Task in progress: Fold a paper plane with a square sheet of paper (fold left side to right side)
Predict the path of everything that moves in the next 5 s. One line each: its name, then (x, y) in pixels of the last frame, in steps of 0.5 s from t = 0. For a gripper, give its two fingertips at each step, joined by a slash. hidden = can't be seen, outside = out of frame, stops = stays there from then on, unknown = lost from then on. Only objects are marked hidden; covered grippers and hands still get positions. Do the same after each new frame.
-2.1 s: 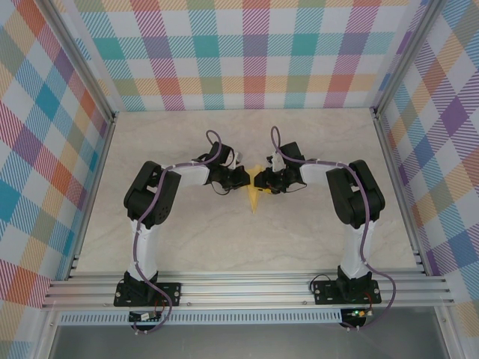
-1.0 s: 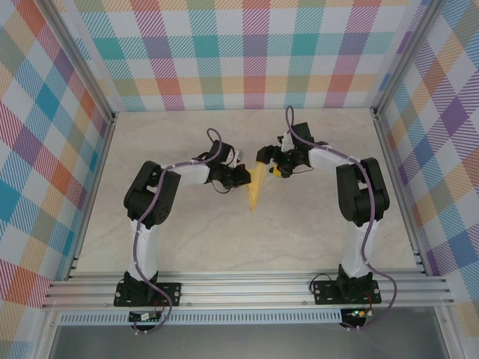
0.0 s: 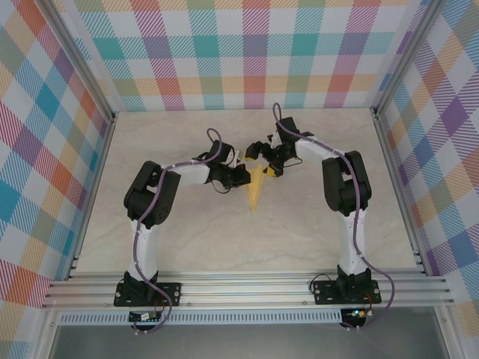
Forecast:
robot's right gripper: (246, 160)/(263, 172) (245, 161)/(263, 173) (245, 162)/(263, 173) (245, 162)/(263, 172) (255, 156)/(270, 165) (255, 167)/(268, 176) (249, 163)/(263, 172) stops

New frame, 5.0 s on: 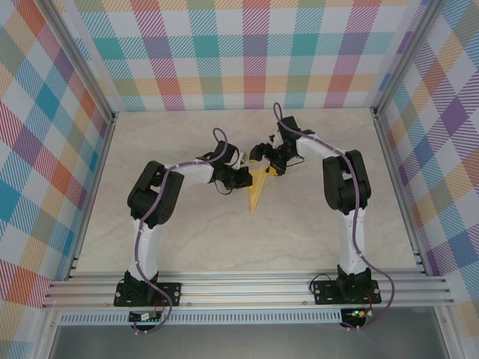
robot's left gripper: (253, 185)/(253, 185) (253, 185)/(253, 185) (252, 185)/(252, 185) (252, 185)/(252, 185) (249, 184)/(253, 184) (251, 183)/(255, 182) (259, 202)/(263, 201) (256, 206)/(260, 206) (255, 211)/(259, 210) (254, 217)/(258, 217) (252, 222)/(256, 221)
robot's right gripper: (251, 161)/(266, 171) (261, 172)/(263, 173) (254, 183)/(256, 184) (256, 185)/(258, 186) (256, 187)/(258, 187) stops

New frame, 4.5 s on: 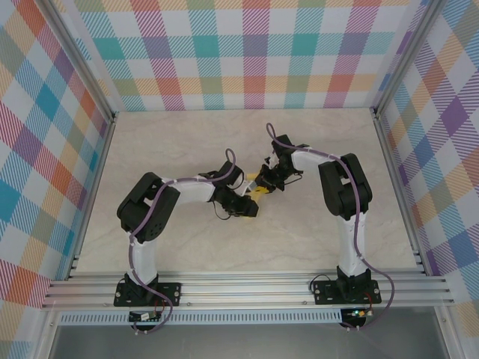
robot's left gripper: (254, 217)/(258, 217) (252, 221)/(256, 221) (255, 208)/(259, 207) (253, 211)/(256, 211) stops
robot's right gripper: (256, 189)/(257, 190) (256, 189)/(257, 190) (256, 189)/(257, 190) (257, 187)/(257, 187) (260, 186)/(260, 186) (252, 199)/(252, 199) (253, 199)/(253, 199) (256, 188)/(256, 188) (259, 182)/(259, 182) (264, 173)/(264, 173) (266, 169)/(266, 169)

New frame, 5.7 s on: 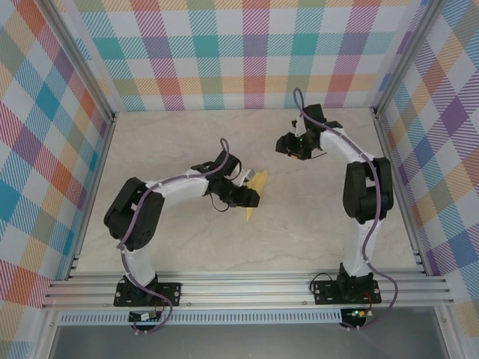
yellow paper plane: (255, 190) (255, 192) (256, 194) (257, 195) (257, 197) (258, 197) (258, 198) (259, 198) (257, 176) (261, 159) (264, 158)
robot's left gripper: (250, 206)/(259, 206) (225, 184)/(240, 186) (215, 180)/(231, 181) (199, 175)/(219, 176) (198, 176)/(219, 176) (197, 177)/(221, 177) (197, 177)/(221, 177) (197, 177)/(221, 177) (194, 176)/(221, 176) stops
robot's right gripper: (277, 151)/(287, 155) (252, 179)/(267, 184) (258, 189)/(258, 189) (253, 185)/(253, 185) (270, 188)/(281, 191) (249, 207)/(265, 207) (248, 204)/(260, 204) (253, 207)/(259, 207) (256, 196)/(256, 196) (261, 164)/(262, 164) (262, 169)/(265, 169)

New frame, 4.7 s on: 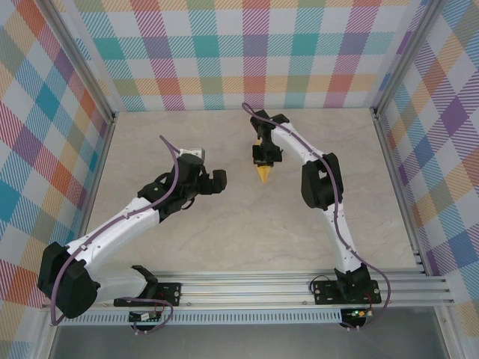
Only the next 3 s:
robot's left gripper: (193, 175)/(220, 175) (194, 175)/(221, 176) (193, 175)/(220, 176) (151, 173)/(179, 165) (129, 182)/(157, 173) (146, 184)/(173, 180) (151, 179)/(176, 176)
robot's right gripper: (263, 167)/(264, 167) (262, 169)/(266, 169) (261, 169)/(273, 168) (290, 163)/(319, 162) (322, 178)/(349, 182) (318, 176)/(343, 176) (315, 172)/(340, 172)

